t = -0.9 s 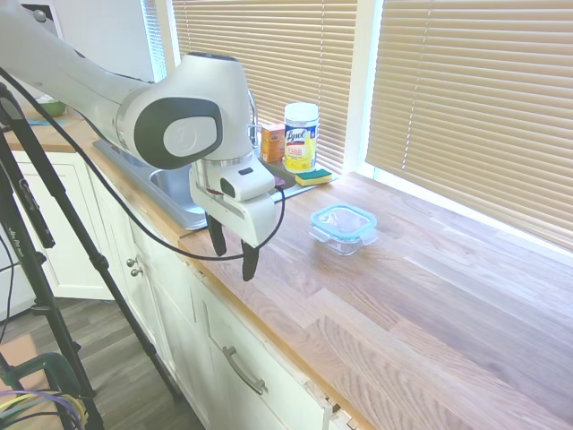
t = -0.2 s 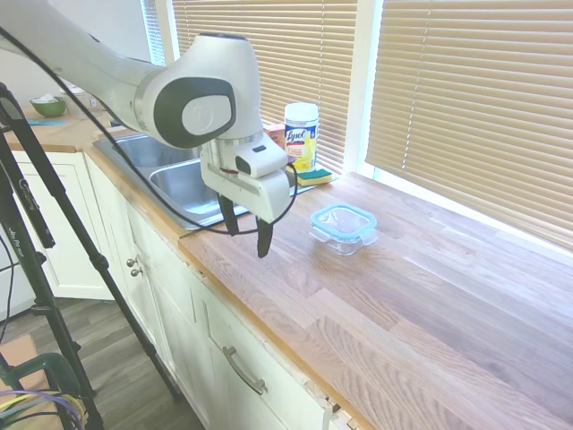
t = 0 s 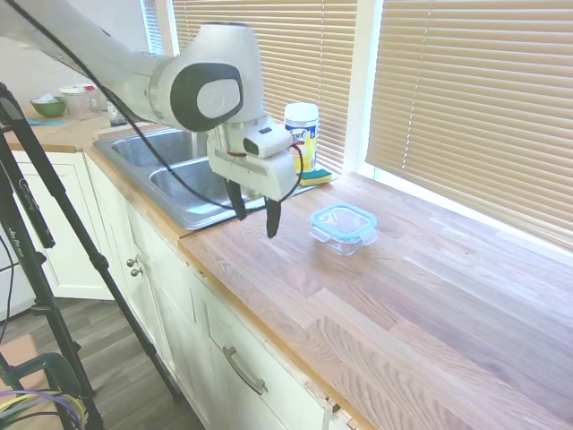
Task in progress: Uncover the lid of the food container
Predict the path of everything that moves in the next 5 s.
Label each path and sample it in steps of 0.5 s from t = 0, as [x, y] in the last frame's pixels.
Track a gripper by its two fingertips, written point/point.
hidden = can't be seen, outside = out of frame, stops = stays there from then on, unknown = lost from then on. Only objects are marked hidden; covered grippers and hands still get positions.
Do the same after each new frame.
gripper: [269, 240]/[243, 224] [285, 200]/[259, 194] [298, 187]/[275, 192] [310, 187]/[294, 201] [327, 196]/[313, 212] [330, 194]/[318, 214] [331, 198]/[319, 219] [329, 201]/[316, 222] [326, 203]/[317, 219] [322, 207]/[318, 214] [316, 212]/[315, 212]

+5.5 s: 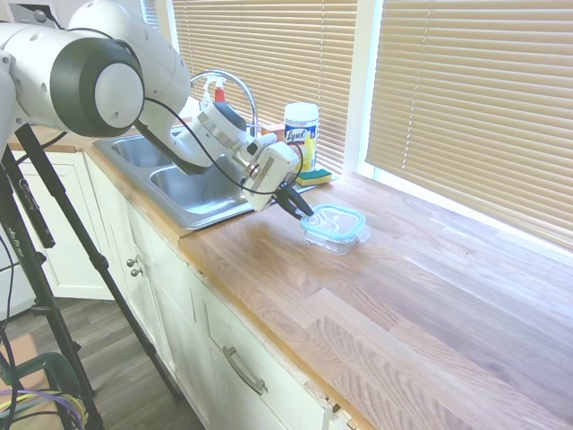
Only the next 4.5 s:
clear lid with blue rim: [333, 222] [331, 222] [339, 212] [358, 210] [385, 224] [390, 244] [385, 262] [383, 269] [381, 277] [381, 279]
gripper: [305, 217]/[305, 217] [304, 212]/[304, 212] [319, 191]/[319, 191] [349, 173]/[349, 173] [387, 187]/[387, 187] [402, 230]/[402, 230] [396, 268]/[396, 268] [402, 268]/[402, 268] [403, 268]/[394, 260] [404, 210]/[384, 199]

